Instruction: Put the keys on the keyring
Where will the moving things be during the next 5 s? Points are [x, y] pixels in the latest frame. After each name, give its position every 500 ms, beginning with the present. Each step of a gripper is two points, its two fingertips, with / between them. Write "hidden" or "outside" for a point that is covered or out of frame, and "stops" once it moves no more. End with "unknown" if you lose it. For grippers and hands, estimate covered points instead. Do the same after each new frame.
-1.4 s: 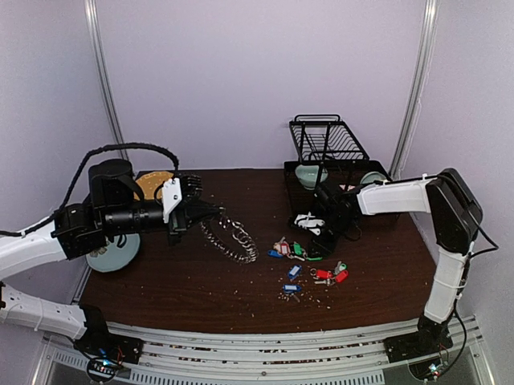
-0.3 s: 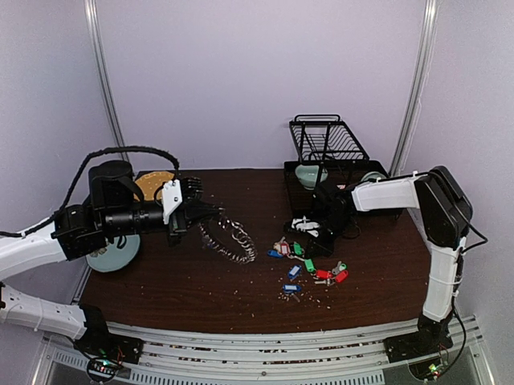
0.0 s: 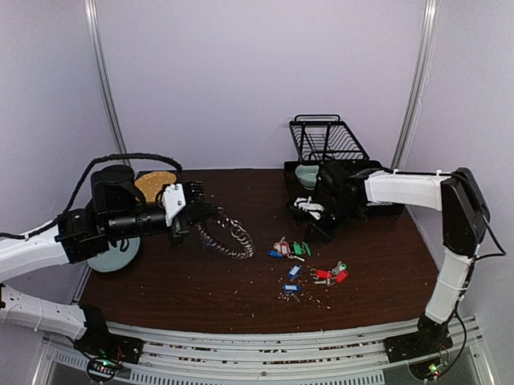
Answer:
large disc keyring with small rings: [226, 236] [229, 239] [232, 242] [234, 243] [235, 242] [235, 240] [235, 239] [236, 238] [236, 236] [233, 238] [234, 242]
key with green tag: [307, 247] [283, 240] [259, 232] [246, 226] [241, 221] [243, 220] [245, 220] [242, 220] [241, 220] [238, 220] [235, 225]
right gripper: [304, 239]/[308, 241] [278, 234]/[280, 236] [252, 228]/[253, 231] [239, 223]/[239, 226] [236, 217]/[237, 221] [240, 217]/[241, 220] [242, 216]/[243, 219] [237, 213]/[238, 216] [234, 212]/[235, 215] [233, 213]/[234, 216] [232, 216]/[233, 220]

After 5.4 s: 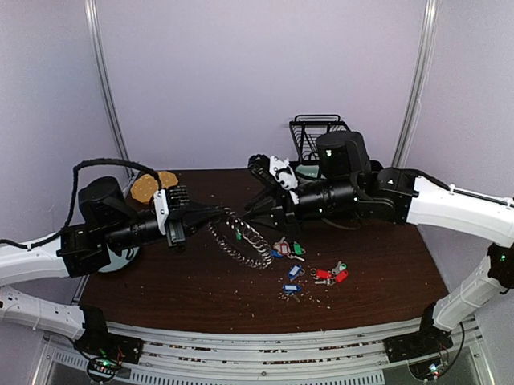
large disc keyring with small rings: [239, 239] [238, 238] [237, 239] [237, 237] [245, 231] [247, 235] [256, 241] [252, 246] [250, 248] [254, 248] [249, 249]
key with green tag: [238, 233] [235, 231] [236, 230] [235, 228] [244, 218] [252, 218] [256, 224] [252, 226] [251, 226] [251, 225] [244, 229]
key with blue tag: [217, 243] [211, 252] [210, 249] [214, 246] [233, 241] [236, 240] [238, 241] [235, 248] [234, 253] [231, 257] [227, 255]
left gripper: [225, 209]/[225, 213] [227, 208]/[227, 211] [227, 209]/[227, 212] [227, 207]/[228, 211] [228, 197]/[231, 209] [235, 199]/[237, 214] [243, 208]/[245, 222] [240, 203]/[242, 219] [243, 211]/[244, 217] [245, 213]/[245, 217] [237, 216]/[237, 220]
right gripper: [244, 208]/[243, 218] [240, 190]/[238, 204] [232, 202]/[231, 211] [232, 205]/[232, 210] [242, 199]/[243, 203] [248, 202]/[249, 205] [249, 209]/[250, 213] [247, 213]/[248, 216] [247, 212]/[247, 215] [247, 212]/[247, 215] [253, 206]/[253, 213]

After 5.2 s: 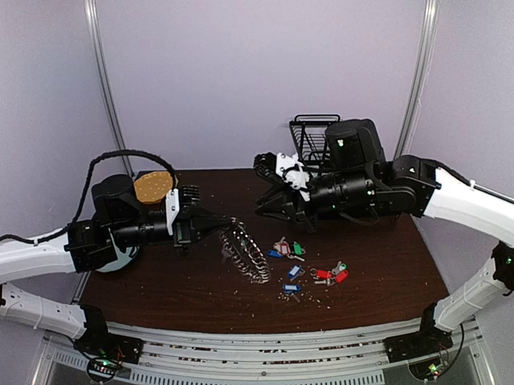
large disc keyring with small rings: [245, 250] [245, 243] [239, 245] [231, 245] [230, 244] [235, 243] [240, 242] [245, 235] [242, 244] [241, 243] [238, 241]
key with green tag: [239, 232] [240, 223] [238, 220] [236, 219] [237, 223] [240, 226] [241, 222] [252, 216] [253, 230] [250, 231] [246, 231]
key with blue tag: [226, 253] [232, 251] [230, 255] [224, 252] [219, 248] [224, 246] [242, 243] [252, 240] [260, 257] [264, 252] [260, 250]
left gripper: [233, 218]/[233, 221] [231, 210]/[231, 213] [231, 207]/[231, 211] [231, 206]/[231, 210] [233, 205]/[233, 209] [232, 204]/[232, 208] [232, 204]/[232, 207] [230, 198]/[236, 211] [240, 204]/[243, 214] [242, 210]/[242, 214] [236, 211]/[236, 215]
right gripper: [256, 203]/[255, 212] [245, 208]/[244, 218] [238, 210]/[239, 214] [236, 209]/[237, 213] [239, 199]/[238, 210] [240, 193]/[239, 208] [235, 202]/[236, 207] [245, 196]/[246, 199] [248, 209]/[249, 212] [246, 210]/[247, 214] [241, 211]/[241, 215]

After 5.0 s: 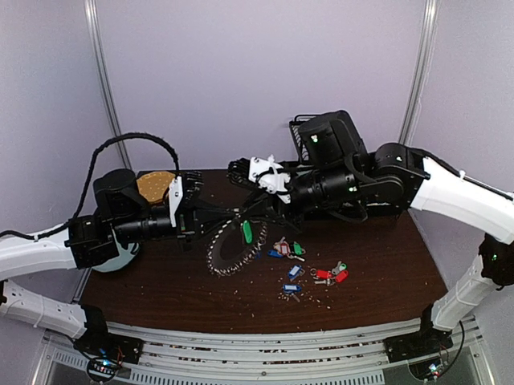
large disc keyring with small rings: [238, 241] [237, 237] [231, 229] [230, 228] [231, 229] [233, 234] [231, 235] [230, 233] [232, 228] [229, 222] [226, 216]
key with green tag: [247, 231] [244, 222] [232, 217] [232, 214] [236, 216] [237, 220] [240, 222] [242, 224] [242, 217] [244, 216] [242, 213]
key with blue tag: [259, 250] [263, 244] [258, 238] [253, 230] [250, 233] [254, 240] [258, 243] [262, 246] [268, 258] [251, 238] [251, 237]
left gripper: [236, 211]/[236, 215] [231, 203]/[231, 206] [227, 196]/[227, 199] [225, 193]/[225, 196] [226, 196]/[226, 199] [227, 200]/[227, 203] [222, 192]/[227, 202] [216, 183]/[226, 201] [218, 190]/[227, 209] [225, 202]/[228, 212] [223, 197]/[226, 206]
right gripper: [240, 211]/[241, 215] [252, 202]/[252, 208] [238, 206]/[237, 214] [241, 198]/[239, 207] [246, 176]/[243, 188] [233, 187]/[230, 196] [231, 194]/[230, 200] [233, 199]/[234, 202] [234, 194]/[235, 197] stops

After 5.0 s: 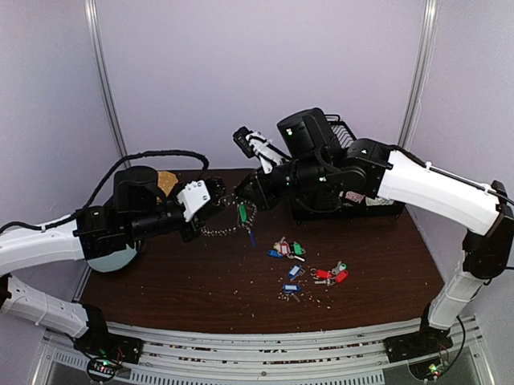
large disc keyring with small rings: [226, 215] [224, 213] [222, 212] [222, 212] [227, 212] [235, 210] [235, 213] [235, 220] [237, 222] [243, 225] [254, 231]
key with green tag: [242, 213] [240, 208] [238, 204] [238, 205] [236, 205] [235, 205] [234, 205] [235, 209] [236, 212] [246, 219] [263, 231]
key with blue tag: [251, 237] [249, 238] [247, 238] [245, 242] [253, 240] [263, 241] [262, 242] [262, 243] [258, 253] [266, 257] [278, 264]
left gripper: [223, 197]/[226, 205] [224, 204]/[230, 217] [224, 212]/[234, 228] [231, 206]/[241, 217] [232, 204]/[238, 212] [230, 204]/[235, 210] [230, 205]/[234, 210] [233, 207]/[236, 212] [235, 209]/[237, 214] [233, 212]/[237, 223] [228, 216]/[237, 239]
right gripper: [234, 191]/[236, 194] [233, 187]/[235, 190] [232, 182]/[234, 186] [231, 183]/[232, 187] [232, 185]/[233, 189] [236, 188]/[238, 191] [239, 191]/[240, 194] [242, 198]/[243, 201] [244, 202]/[245, 205] [250, 205]/[252, 208] [258, 209]/[260, 212]

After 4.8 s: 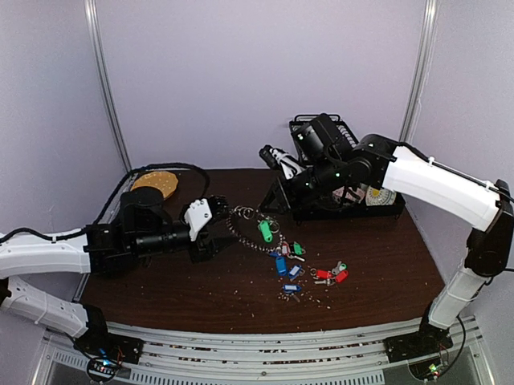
large disc keyring with small rings: [255, 229] [251, 235] [246, 236] [243, 233] [240, 229] [234, 230] [228, 234] [222, 238] [231, 239] [241, 239] [240, 241]
key with green tag: [265, 230] [259, 234] [255, 236] [255, 238] [255, 239] [251, 239] [245, 240] [240, 241] [236, 241] stops
key with blue tag: [280, 265] [272, 263] [266, 257] [263, 249] [260, 241] [253, 248] [243, 262] [234, 276] [256, 270] [280, 262] [261, 281]
left gripper: [228, 215]/[236, 239] [229, 219]/[238, 240] [232, 222]/[240, 240] [237, 226]/[242, 240] [242, 230]/[244, 240] [237, 235]/[240, 244] [227, 240]/[234, 250] [218, 246]/[227, 257] [224, 240]/[231, 248] [231, 232]/[235, 238] [225, 225]/[231, 234]
right gripper: [259, 208]/[261, 211] [256, 211]/[258, 214] [254, 214]/[255, 216] [252, 216]/[254, 218] [250, 218]/[252, 221] [247, 217]/[249, 220] [243, 216]/[246, 219] [240, 215]/[242, 218] [237, 219]/[239, 221] [234, 223]/[235, 226] [233, 227]/[235, 229]

